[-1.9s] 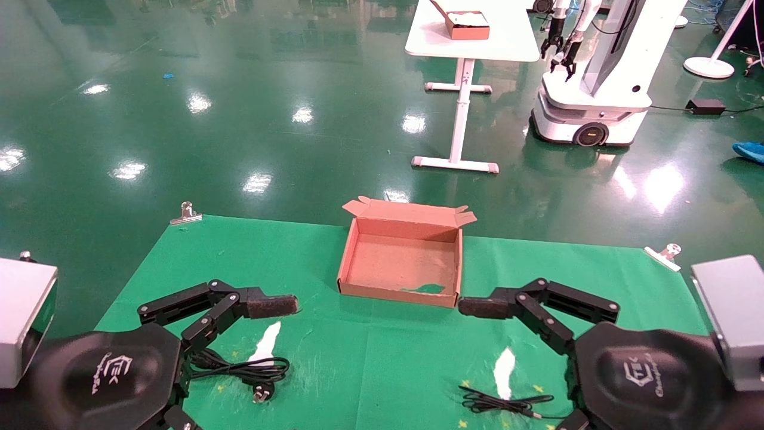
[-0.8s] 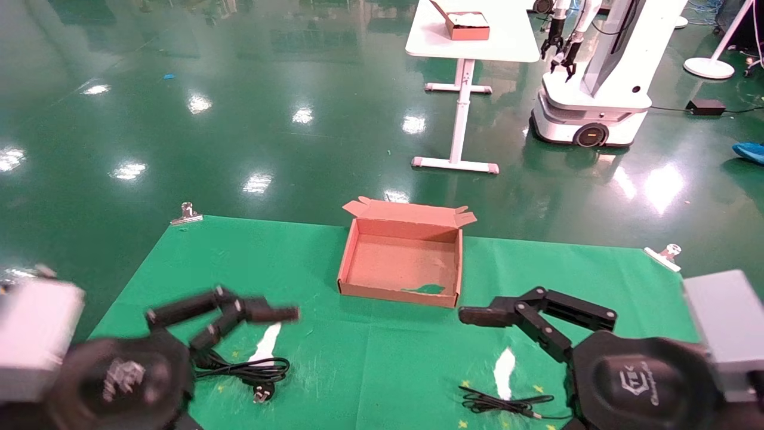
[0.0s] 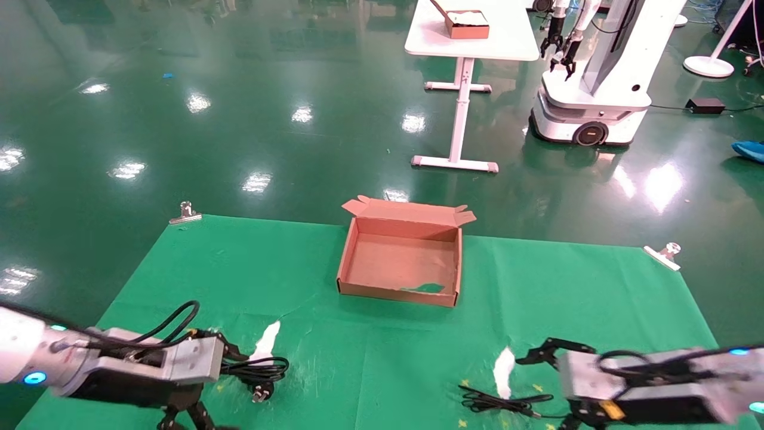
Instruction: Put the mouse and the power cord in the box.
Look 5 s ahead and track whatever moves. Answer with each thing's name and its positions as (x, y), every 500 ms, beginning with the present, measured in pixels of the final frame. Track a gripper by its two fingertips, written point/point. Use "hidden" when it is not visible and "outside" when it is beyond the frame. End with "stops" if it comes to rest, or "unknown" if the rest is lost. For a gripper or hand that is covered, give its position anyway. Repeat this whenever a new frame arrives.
black coiled power cord: (238, 373) (238, 373) (238, 373) (238, 373) (239, 370) (242, 363) (268, 292) (281, 206) (266, 124) (265, 166) (356, 220)
black wired mouse: hidden (604, 400) (604, 400) (604, 400) (604, 400) (604, 400) (549, 333) (479, 277) (409, 265) (403, 269) (411, 276)
robot's left gripper: (240, 411)/(247, 357) (222, 386)/(228, 339) (217, 387)/(223, 340) (219, 384)/(224, 343) (224, 376)/(227, 350) (226, 366)/(227, 358) (243, 325)/(241, 319) (293, 194)/(289, 190) (268, 147)/(265, 141) (273, 186)/(270, 180) (344, 228)/(344, 222)
robot's right gripper: (515, 417)/(512, 359) (512, 406)/(505, 355) (513, 408)/(505, 358) (511, 404)/(504, 361) (506, 395)/(502, 371) (503, 381)/(502, 374) (528, 292)/(528, 288) (460, 189)/(461, 185) (411, 215)/(413, 212) (408, 220)/(410, 216) (461, 129)/(470, 115)

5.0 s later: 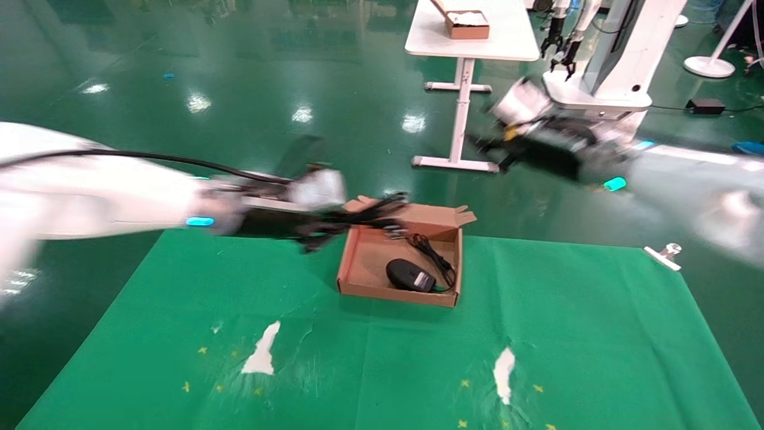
black coiled power cord: (356, 220) (415, 277) (426, 254) (403, 219) (389, 256) stops
robot's left gripper: (344, 228)/(344, 222) (395, 261)/(396, 255) (403, 248)/(403, 241) (394, 229)/(393, 221) (397, 266)/(393, 249) (404, 313)/(388, 279) (389, 335)/(369, 286) (336, 372)/(324, 297) outside/(282, 324) outside/(284, 322) (286, 429)/(286, 321)
robot's right gripper: (461, 129)/(470, 115) (536, 53)/(565, 5) (590, 73)/(632, 8) (582, 69)/(626, 2) (561, 91)/(602, 25) (526, 149)/(560, 86) (496, 222)/(522, 156) (474, 325)/(489, 242) (465, 424)/(470, 317) (466, 417)/(471, 312) (466, 412)/(472, 308)

